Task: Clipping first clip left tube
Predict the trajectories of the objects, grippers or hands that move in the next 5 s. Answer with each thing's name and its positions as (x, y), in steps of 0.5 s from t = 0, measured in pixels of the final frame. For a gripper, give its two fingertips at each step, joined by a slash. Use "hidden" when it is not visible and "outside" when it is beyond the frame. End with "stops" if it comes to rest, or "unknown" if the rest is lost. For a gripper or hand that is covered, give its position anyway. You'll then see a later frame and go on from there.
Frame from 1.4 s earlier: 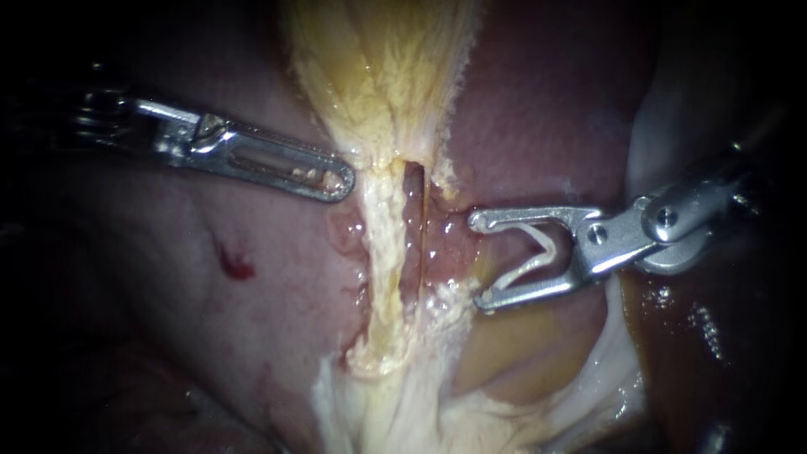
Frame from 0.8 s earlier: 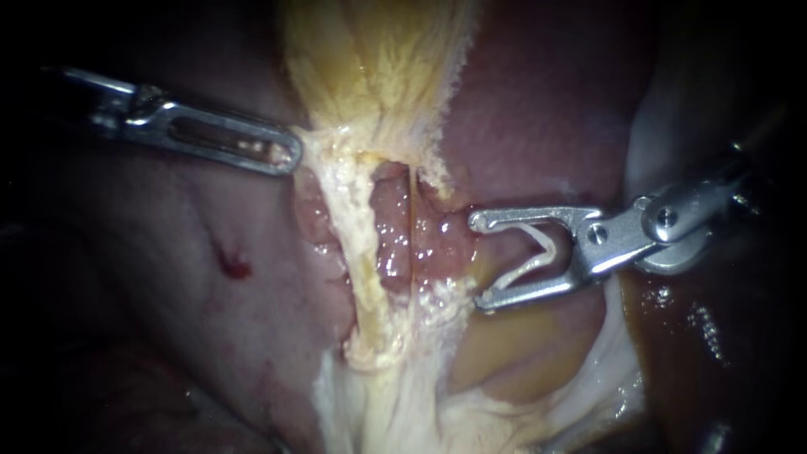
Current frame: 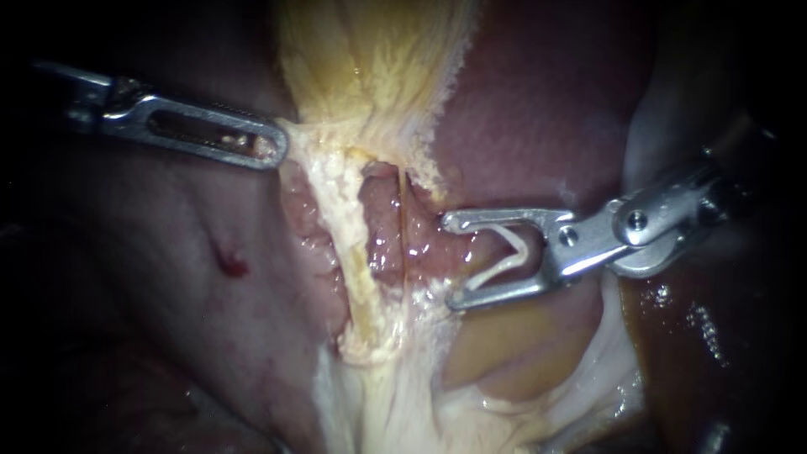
white surgical clip: (499, 257) (452, 277) (420, 282) (399, 287) (380, 293) (362, 301) (358, 305) (358, 315) (358, 324) (362, 354) (364, 363)
thick whitish tube: (349, 250) (352, 250) (354, 250) (352, 249) (350, 248) (347, 247) (347, 249) (348, 253) (348, 257) (350, 269) (352, 274)
left gripper: (285, 148)/(282, 143) (292, 150)/(289, 145) (295, 150)/(292, 145) (296, 151)/(294, 146) (298, 152)/(295, 147) (299, 153)/(297, 148) (302, 153)/(299, 148) (303, 153)/(300, 148) (303, 154)/(300, 149) (301, 159)/(298, 154) (300, 161)/(298, 156)
right gripper: (444, 222)/(450, 303) (404, 248)/(404, 323) (378, 253)/(374, 321) (356, 263)/(357, 328) (334, 274)/(342, 339) (316, 286)/(328, 349) (312, 290)/(325, 354) (312, 299)/(324, 362) (313, 308)/(323, 371) (318, 334)/(330, 402) (319, 344)/(333, 413)

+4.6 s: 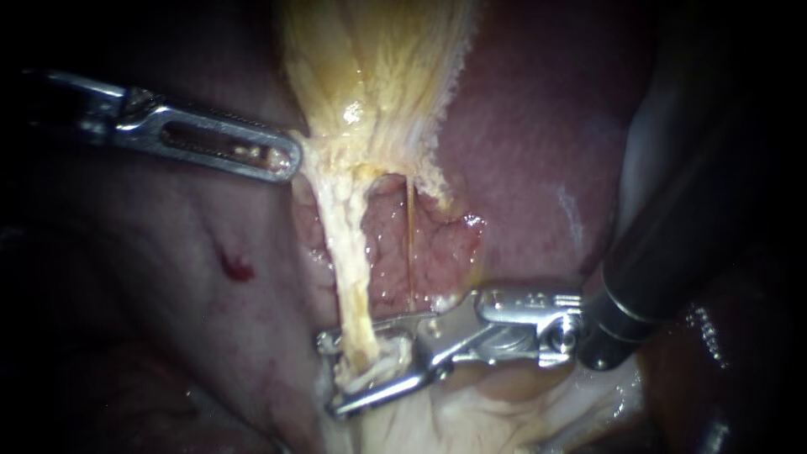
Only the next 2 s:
white surgical clip: (363, 361) (364, 363) (363, 359) (361, 344) (361, 344)
right gripper: (319, 340)/(332, 410) (319, 344)/(333, 414) (317, 344)/(329, 402) (315, 344)/(317, 361) (315, 344)/(317, 361)

